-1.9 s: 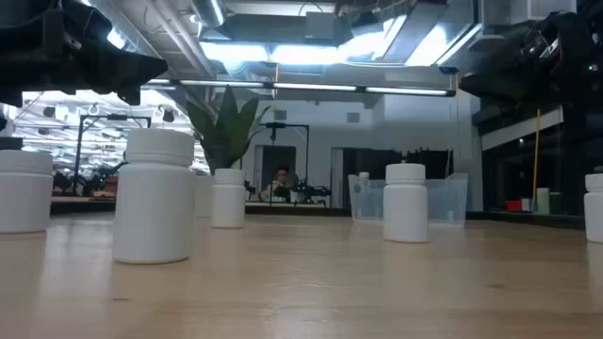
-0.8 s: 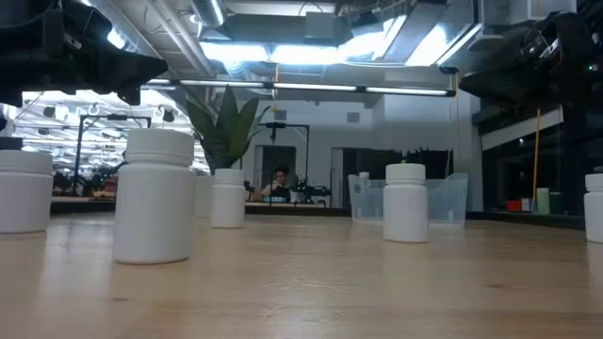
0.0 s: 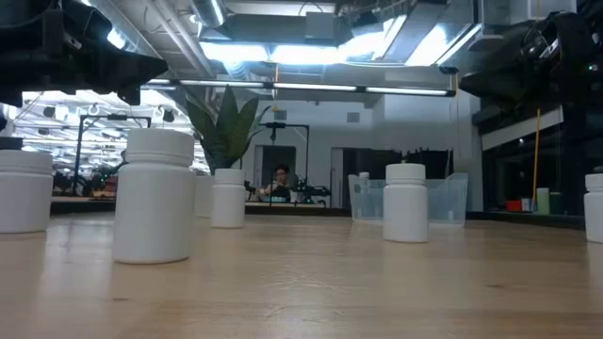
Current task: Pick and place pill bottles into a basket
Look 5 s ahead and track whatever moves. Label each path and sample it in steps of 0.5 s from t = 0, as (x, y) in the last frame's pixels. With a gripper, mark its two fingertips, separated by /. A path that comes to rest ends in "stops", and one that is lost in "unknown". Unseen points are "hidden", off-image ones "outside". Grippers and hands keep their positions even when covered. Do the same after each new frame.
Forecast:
robot's left gripper: (167, 67)/(166, 66) (167, 67)/(166, 66) (167, 67)/(166, 66) (167, 67)/(166, 66) (167, 67)/(166, 66) (167, 72)/(167, 71) (168, 103)/(168, 103) (176, 113)/(176, 113) (176, 93)/(176, 93) (166, 84)/(166, 84) (151, 94)/(151, 94)
robot's right gripper: (461, 83)/(459, 85) (461, 83)/(459, 85) (461, 83)/(459, 85) (461, 83)/(459, 85) (461, 83)/(459, 85) (461, 83)/(459, 85) (452, 72)/(452, 72) (422, 75)/(423, 77) (413, 86)/(416, 88) stops

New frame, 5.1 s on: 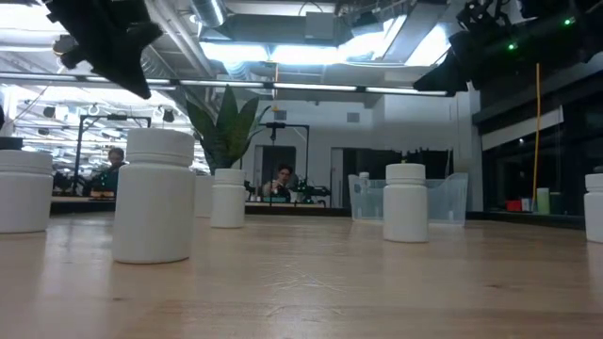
robot's left gripper: (146, 97)/(146, 97) (127, 105)/(131, 105) (112, 116)/(130, 116) (107, 140)/(132, 142) (112, 168)/(139, 167) (114, 183)/(141, 185) (111, 193)/(139, 196) (110, 207)/(140, 210) (110, 210)/(138, 212) (119, 206)/(146, 209) (124, 205)/(151, 209)
robot's right gripper: (413, 86)/(416, 88) (410, 73)/(414, 74) (409, 69)/(413, 71) (409, 69)/(413, 71) (409, 69)/(413, 71) (409, 69)/(413, 70) (409, 68)/(413, 70) stops

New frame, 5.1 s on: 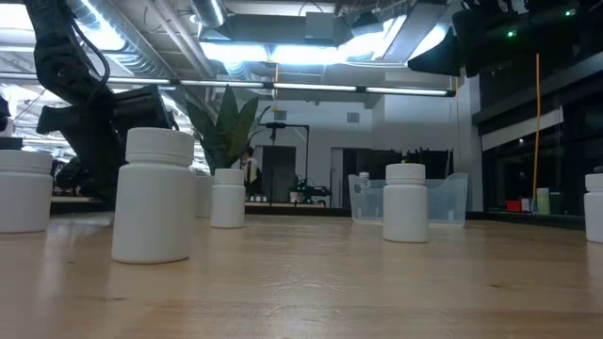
white pill bottle: hidden hidden hidden hidden hidden (199, 130) (232, 97) (274, 85) (312, 78) (323, 88) (324, 85)
robot's left gripper: (125, 205)/(151, 209) (128, 206)/(146, 209) (130, 206)/(146, 210) (143, 208)/(158, 211) (168, 183)/(177, 183) (195, 156)/(198, 151) (228, 104)/(229, 100) (278, 106)/(277, 103) (310, 98)/(311, 95) (321, 103)/(320, 102) (321, 103)/(320, 102)
robot's right gripper: (407, 64)/(410, 67) (407, 64)/(410, 67) (407, 64)/(410, 67) (408, 68)/(411, 71) (408, 68)/(411, 71) (408, 66)/(410, 68) (404, 56)/(404, 61) (391, 61)/(391, 66) (378, 56)/(376, 61) (350, 52)/(349, 64) (335, 57)/(337, 70)

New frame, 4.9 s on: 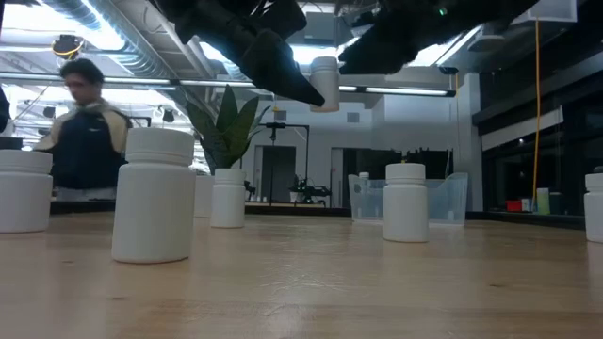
white pill bottle: (324, 85) (323, 86) (324, 84) (326, 81) (329, 80) (341, 82) (363, 92) (382, 98) (381, 122) (379, 145) (383, 162)
robot's left gripper: (321, 103)/(320, 102) (320, 104)/(320, 103) (321, 103)/(321, 101) (324, 98)/(324, 97) (324, 98)/(324, 96) (304, 80)/(302, 77) (277, 105)/(277, 104) (270, 108)/(270, 108) stops
robot's right gripper: (337, 58)/(339, 71) (320, 60)/(322, 73) (321, 64)/(322, 73) (320, 62)/(321, 69) (320, 63)/(321, 69) (334, 52)/(334, 58) (357, 82)/(358, 86) (375, 85)/(382, 86) (375, 105)/(380, 107) (367, 131)/(373, 132) (377, 150)/(384, 151)

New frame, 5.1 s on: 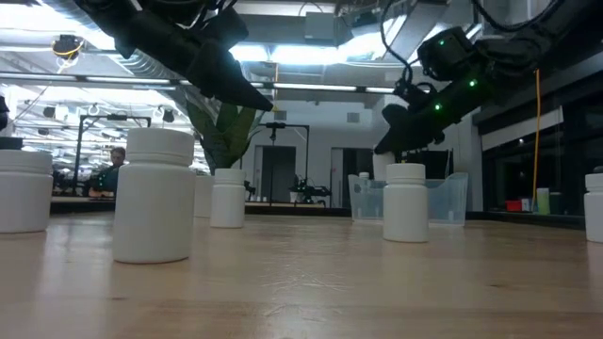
white pill bottle: (384, 166) (381, 181) (378, 192) (378, 199) stops
robot's right gripper: (376, 153)/(383, 154) (371, 170)/(379, 169) (370, 181)/(378, 179) (368, 186)/(377, 185) (369, 190)/(377, 188) (367, 191)/(383, 187) (369, 189)/(382, 185) (372, 177)/(385, 170) (372, 154)/(386, 147) (395, 96)/(402, 98) (442, 84)/(441, 85)

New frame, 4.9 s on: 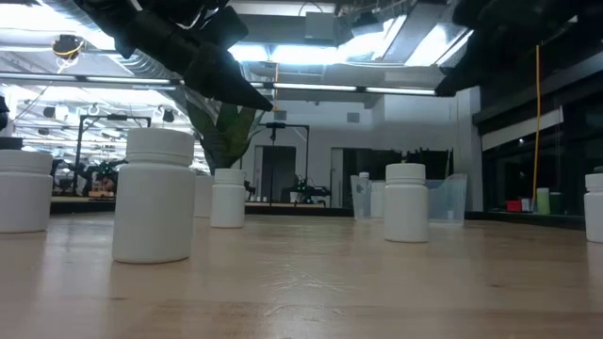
robot's right gripper: (437, 93)/(437, 93) (480, 81)/(480, 81) (554, 78)/(553, 78) outside outside outside outside outside outside outside outside

